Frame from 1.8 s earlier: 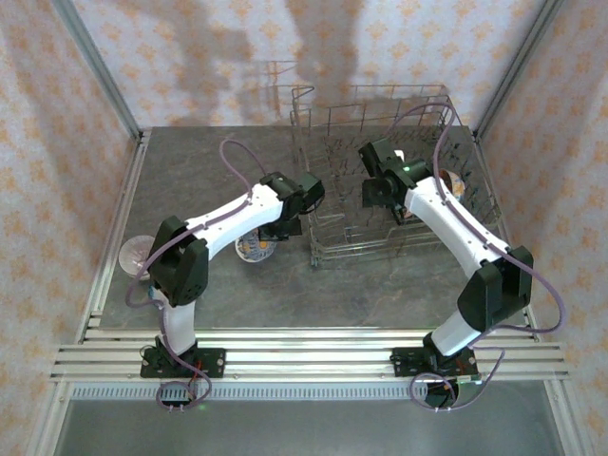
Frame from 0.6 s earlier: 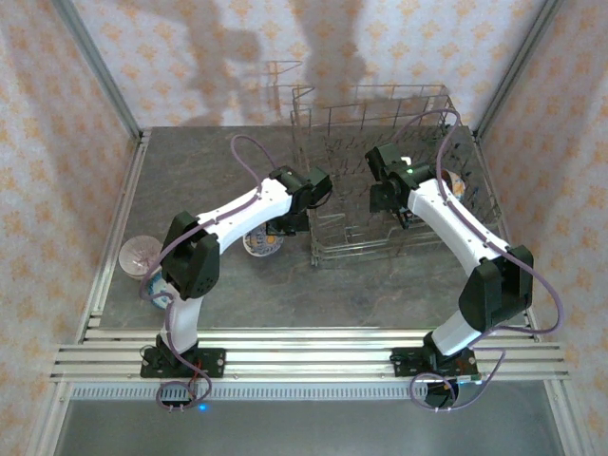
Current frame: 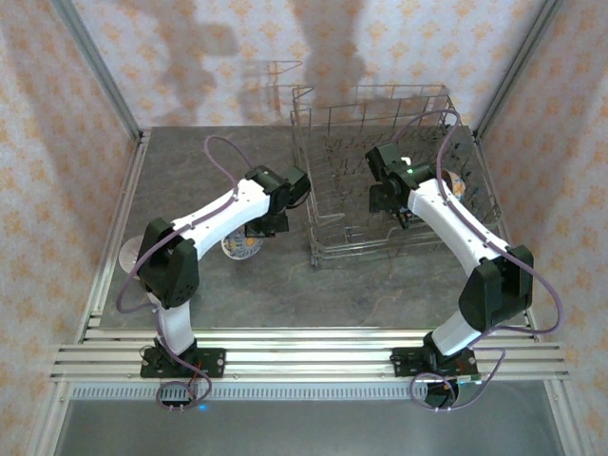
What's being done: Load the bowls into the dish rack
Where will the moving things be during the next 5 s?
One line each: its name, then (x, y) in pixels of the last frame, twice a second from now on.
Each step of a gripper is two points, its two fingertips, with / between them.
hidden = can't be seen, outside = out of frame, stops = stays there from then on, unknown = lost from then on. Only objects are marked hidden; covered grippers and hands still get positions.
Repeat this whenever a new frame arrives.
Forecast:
blue and yellow patterned bowl: (242, 240) (238, 248) (239, 248) (242, 247) (242, 247) (242, 247) (245, 246) (247, 241) (259, 198) (273, 146) (303, 139)
robot's left gripper: (261, 233)/(261, 233) (257, 243)/(257, 243) (256, 244)/(259, 244) (252, 237)/(266, 237) (205, 248)/(224, 241) (213, 261)/(231, 253) (227, 259)/(232, 257) (232, 252)/(233, 251) (233, 215)/(234, 215) (254, 153)/(255, 153) (286, 144)/(287, 143)
robot's right gripper: (383, 204)/(412, 203) (383, 204)/(412, 203) (382, 204)/(412, 204) (381, 205)/(410, 204) (378, 199)/(407, 198) (373, 193)/(402, 192) (373, 194)/(401, 192) (372, 187)/(400, 186) (363, 181)/(391, 180) (356, 146)/(382, 147) (331, 135)/(349, 137)

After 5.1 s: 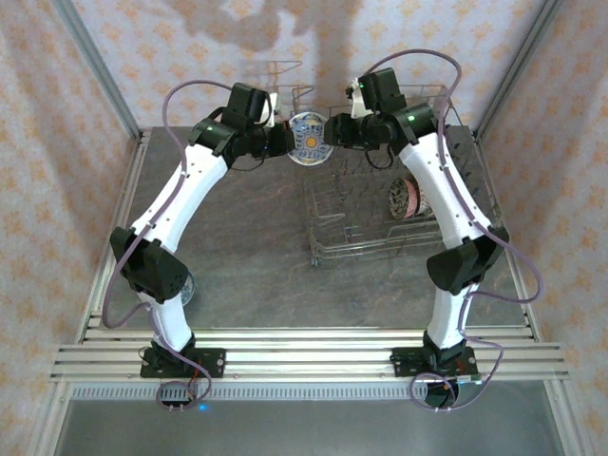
blue and yellow patterned bowl: (310, 139) (313, 138) (323, 140) (346, 146) (388, 165) (387, 180) (382, 184) (379, 187) (377, 193) (375, 202) (374, 203)
robot's left gripper: (291, 142)/(292, 142) (295, 141)/(296, 141) (296, 141)/(303, 140) (278, 132)/(301, 128) (255, 159)/(277, 153) (258, 168)/(279, 163) (256, 174)/(277, 168) (257, 174)/(277, 169) (255, 174)/(276, 168) (256, 175)/(276, 169) (230, 193)/(252, 183)
robot's right gripper: (328, 136)/(344, 138) (330, 137)/(336, 137) (339, 142)/(340, 142) (371, 144)/(372, 145) (413, 169)/(414, 169) (407, 177)/(407, 177) (400, 178)/(400, 178) (394, 180)/(396, 179) (383, 187)/(394, 184) (377, 193)/(388, 190) (373, 186)/(394, 182)

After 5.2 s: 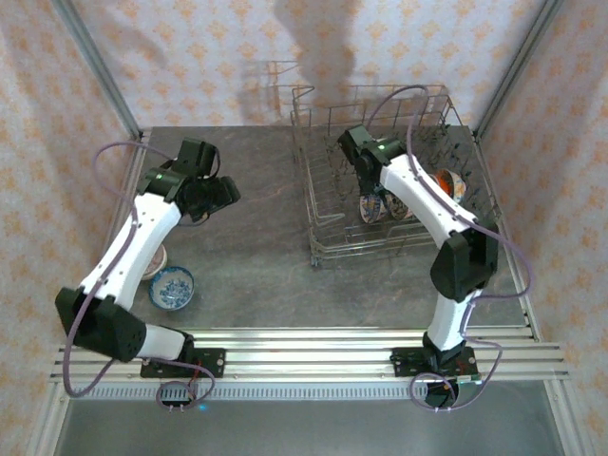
blue and white floral bowl: (171, 288) (171, 288) (171, 288) (177, 282) (207, 251) (237, 220) (263, 191) (269, 177) (272, 174) (282, 173) (324, 155)
robot's left gripper: (207, 208)/(231, 196) (174, 270)/(198, 256) (177, 283)/(197, 270) (189, 282)/(195, 278) (200, 270)/(200, 270) (239, 214)/(239, 214) (273, 166)/(273, 166) (276, 154)/(276, 153) (277, 152)/(277, 152) (271, 163)/(278, 147) (265, 158)/(279, 133)
robot's right gripper: (376, 186)/(400, 183) (374, 196)/(399, 192) (370, 197)/(395, 193) (365, 200)/(389, 195) (361, 197)/(385, 193) (338, 185)/(363, 182) (300, 190)/(322, 183) (286, 183)/(304, 178) (290, 177)/(295, 176) (305, 176)/(305, 176) (343, 161)/(343, 161)

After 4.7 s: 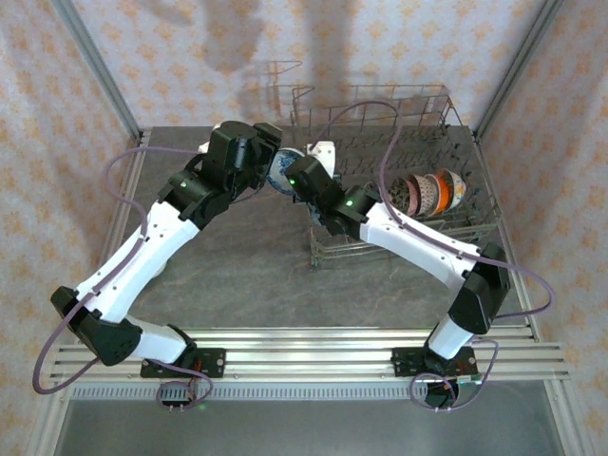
blue and white floral bowl: (288, 172) (349, 144) hidden hidden (434, 129) (434, 130) (430, 135) (425, 141) hidden hidden (424, 142)
robot's left gripper: (265, 159)/(275, 135) (262, 146)/(279, 124) (275, 152)/(296, 140) (255, 162)/(275, 153) (252, 161)/(272, 152) (255, 168)/(275, 158) (254, 168)/(273, 158) (254, 169)/(273, 159) (243, 177)/(263, 165) (185, 204)/(206, 188) (151, 243)/(169, 224)
robot's right gripper: (312, 174)/(312, 174) (372, 153)/(372, 153) (428, 137)/(428, 137) (446, 134)/(446, 134) (446, 133)/(446, 133) (443, 134)/(443, 134) (436, 136)/(437, 136) (421, 141)/(435, 141) (420, 126)/(443, 127) (391, 126)/(417, 126) (367, 150)/(392, 148)

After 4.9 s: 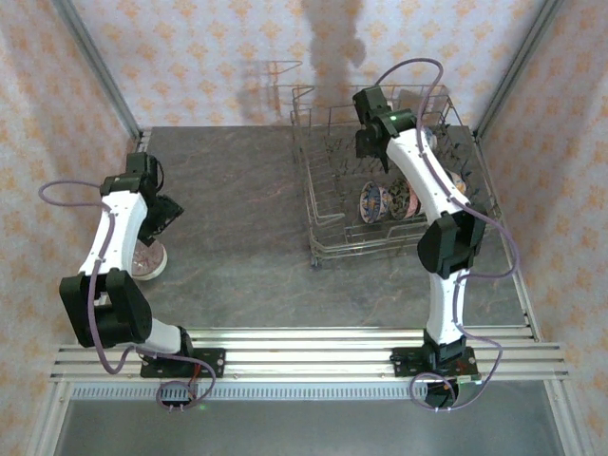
pale pink bowl: (142, 256) (142, 256) (142, 255) (142, 253) (142, 251) (166, 233) (216, 192) (237, 168) (248, 158) (256, 153) (265, 150)
robot's left gripper: (153, 237)/(172, 218) (148, 252)/(164, 236) (154, 248)/(161, 242) (157, 242)/(157, 242) (154, 234)/(154, 233) (175, 215)/(175, 214) (225, 167)/(225, 167) (242, 141)/(242, 141) (255, 137)/(255, 137) (260, 134)/(260, 134) (266, 135)/(266, 135)
robot's right gripper: (369, 148)/(394, 147) (363, 150)/(388, 149) (363, 150)/(387, 148) (362, 150)/(386, 148) (358, 149)/(382, 148) (355, 139)/(380, 138) (321, 142)/(345, 139) (271, 171)/(292, 166) (263, 162)/(280, 159) (274, 159)/(284, 158) (282, 157)/(283, 157)

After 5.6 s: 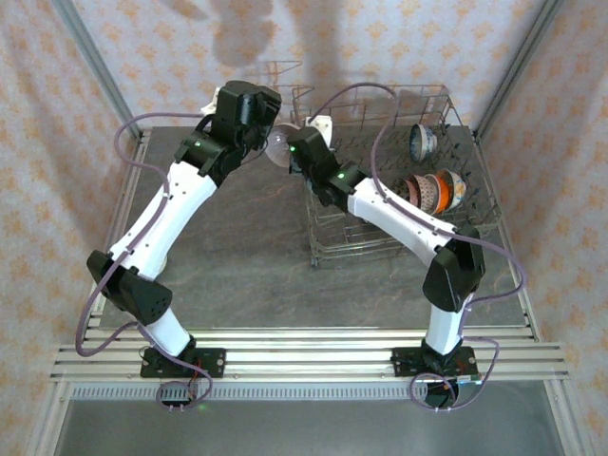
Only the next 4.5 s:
pale pink bowl: (284, 145) (329, 137) (373, 129) (401, 126) (402, 132) (398, 137) (393, 143) (391, 145) (391, 145) hidden
robot's left gripper: (260, 122)/(270, 98) (239, 114)/(254, 93) (263, 150)/(281, 139) (276, 171)/(293, 163) (276, 183)/(293, 175) (276, 183)/(292, 175) (274, 186)/(290, 179) (271, 186)/(287, 178) (256, 184)/(275, 176) (189, 211)/(210, 198)
robot's right gripper: (308, 148)/(308, 148) (369, 112)/(369, 112) (404, 129)/(404, 129) (412, 125)/(412, 125) (410, 133)/(410, 133) (405, 138)/(406, 138) (398, 139)/(403, 140) (387, 141)/(404, 142) (387, 126)/(417, 129) (382, 154)/(414, 155)

